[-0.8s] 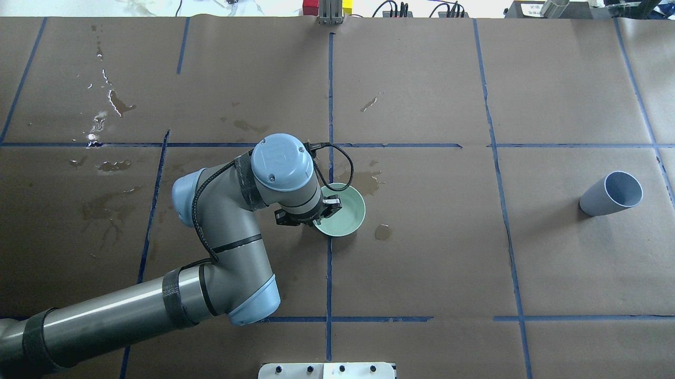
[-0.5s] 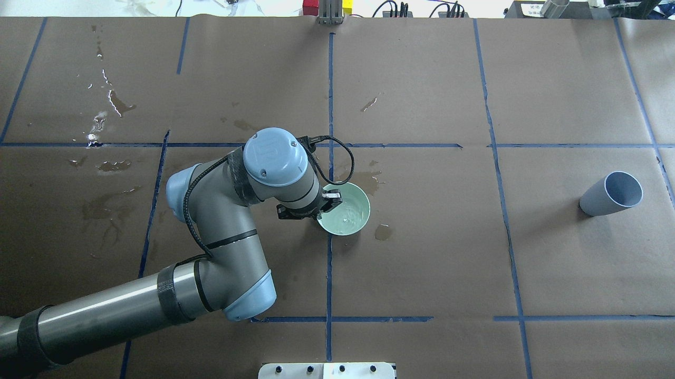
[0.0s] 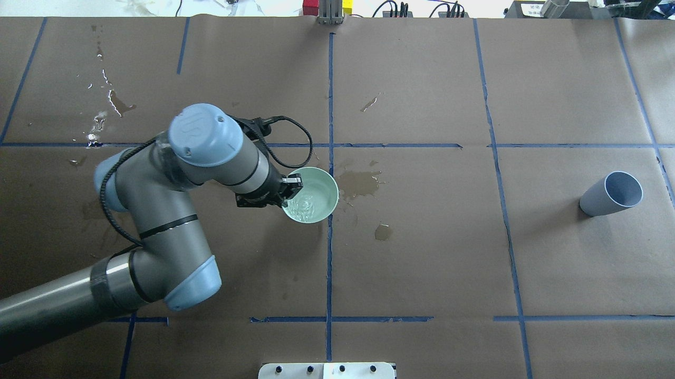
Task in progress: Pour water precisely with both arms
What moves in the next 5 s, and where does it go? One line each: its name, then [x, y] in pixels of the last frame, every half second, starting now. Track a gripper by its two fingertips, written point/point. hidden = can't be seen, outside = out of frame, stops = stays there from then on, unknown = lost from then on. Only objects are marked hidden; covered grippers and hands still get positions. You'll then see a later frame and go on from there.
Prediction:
pale green bowl: [310, 195] [233, 196] [145, 190] [73, 195] [57, 209] [58, 213] stops
robot's left gripper: [280, 203]/[281, 203] [206, 200]/[207, 200] [118, 190]/[119, 190] [45, 192]/[46, 192] [29, 207]/[30, 207] [18, 208]/[31, 210] outside/[4, 176] outside outside outside outside

